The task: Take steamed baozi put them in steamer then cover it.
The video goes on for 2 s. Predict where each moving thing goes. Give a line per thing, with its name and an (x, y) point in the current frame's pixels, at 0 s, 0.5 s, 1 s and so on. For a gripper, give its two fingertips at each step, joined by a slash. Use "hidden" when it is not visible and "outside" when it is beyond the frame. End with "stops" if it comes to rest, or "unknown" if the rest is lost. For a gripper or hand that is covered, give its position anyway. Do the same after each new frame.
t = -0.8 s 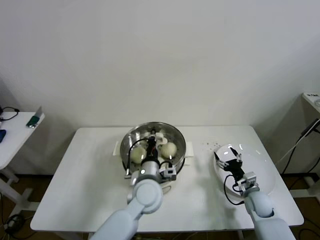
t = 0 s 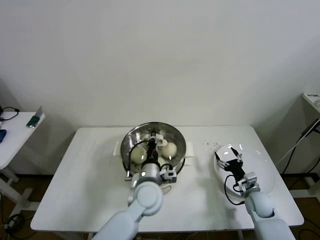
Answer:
robot's left gripper: (154, 129)/(154, 131) (152, 124)/(153, 134) (149, 127)/(152, 143) (121, 130)/(131, 144) (81, 146)/(102, 153)

